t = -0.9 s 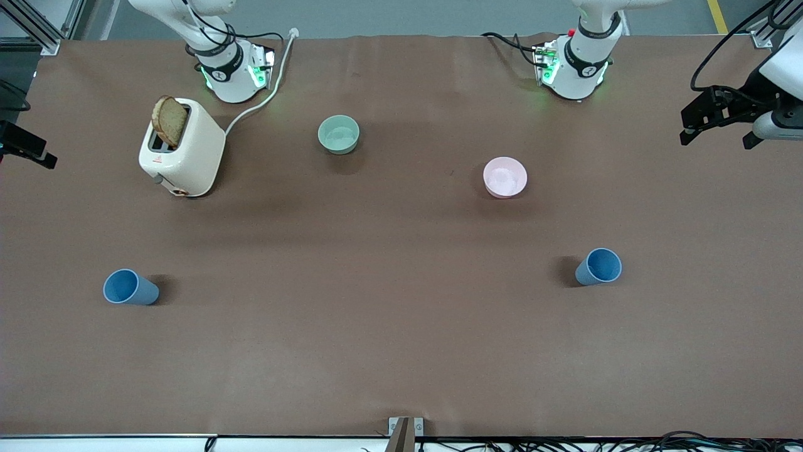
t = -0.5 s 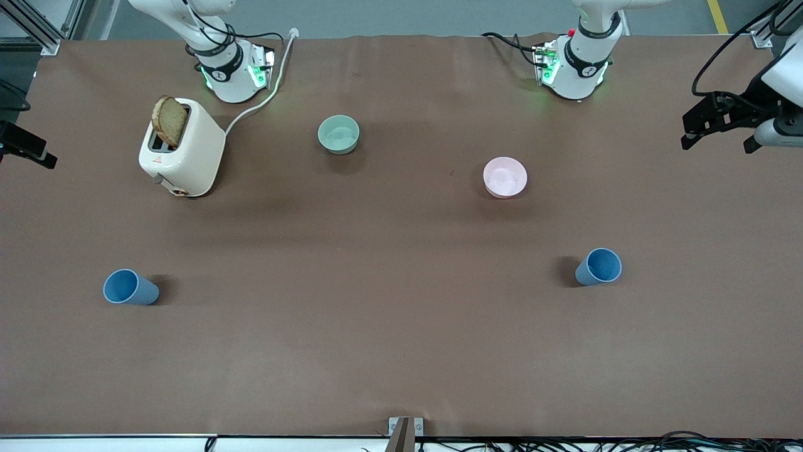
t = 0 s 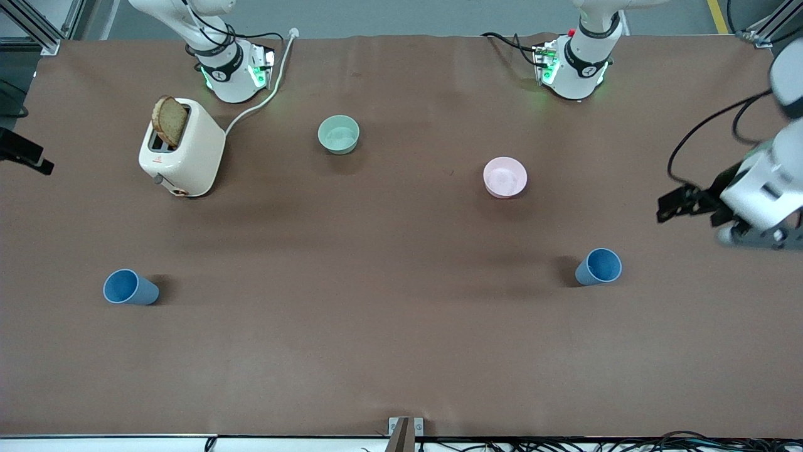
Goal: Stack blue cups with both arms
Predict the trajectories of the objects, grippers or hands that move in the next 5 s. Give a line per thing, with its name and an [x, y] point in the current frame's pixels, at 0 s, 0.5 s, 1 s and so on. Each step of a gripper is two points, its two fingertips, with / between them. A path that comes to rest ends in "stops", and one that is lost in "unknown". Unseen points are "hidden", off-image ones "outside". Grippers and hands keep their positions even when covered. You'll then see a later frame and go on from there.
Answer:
blue cup: [130, 288] [130, 288] [130, 288] [125, 284] [115, 278] [105, 271] [78, 191] [72, 170] [75, 164] [85, 161] [217, 187]
blue cup: [598, 267] [598, 267] [598, 267] [567, 260] [512, 248] [457, 235] [404, 229] [396, 230] stops
robot's left gripper: [661, 219]/[711, 222] [621, 256]/[662, 258] [607, 258]/[635, 259] [607, 262]/[618, 263] [589, 268]/[591, 268] [470, 230]/[472, 230] [415, 223]/[417, 223] [406, 225]/[409, 223] [412, 247]/[440, 237] [499, 246]/[543, 235] [606, 204]/[660, 198]
robot's right gripper: outside/[50, 171] [2, 236]/[45, 236] [51, 277]/[87, 277] [93, 287]/[118, 286] [113, 288]/[116, 288] [83, 271]/[85, 271] [51, 185]/[53, 185] [46, 166]/[48, 167] [50, 161]/[52, 161] [56, 156]/[58, 156] [191, 182]/[193, 183]

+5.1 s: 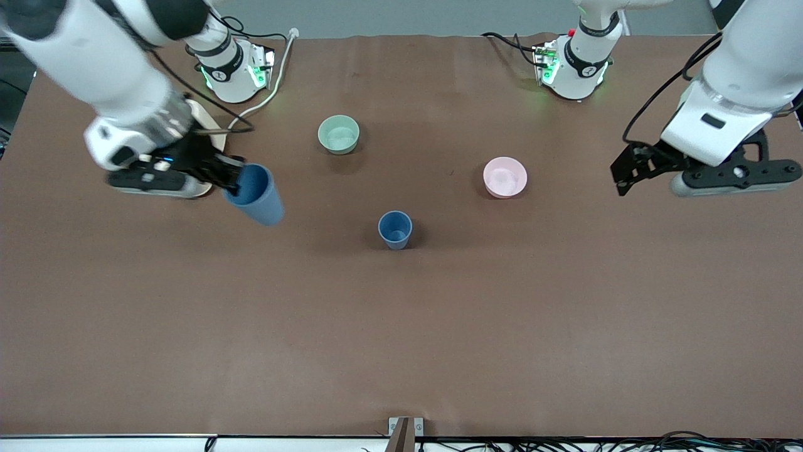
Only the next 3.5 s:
blue cup: [255, 195] [359, 215] [398, 211] [400, 215] [398, 221] [396, 226] stops
robot's left gripper: [622, 191]/[679, 187] [663, 160]/[719, 158] [666, 144]/[723, 141] [669, 143]/[726, 140] [671, 142]/[728, 139] [671, 140]/[729, 136] [673, 137]/[731, 136] [700, 142]/[759, 140]
robot's right gripper: [234, 191]/[236, 192] [347, 216]/[348, 217] [383, 206]/[384, 206] [382, 210]/[383, 210] [379, 219]/[381, 219] [362, 222]/[386, 225] [233, 231]/[270, 240] [100, 198]/[140, 207]

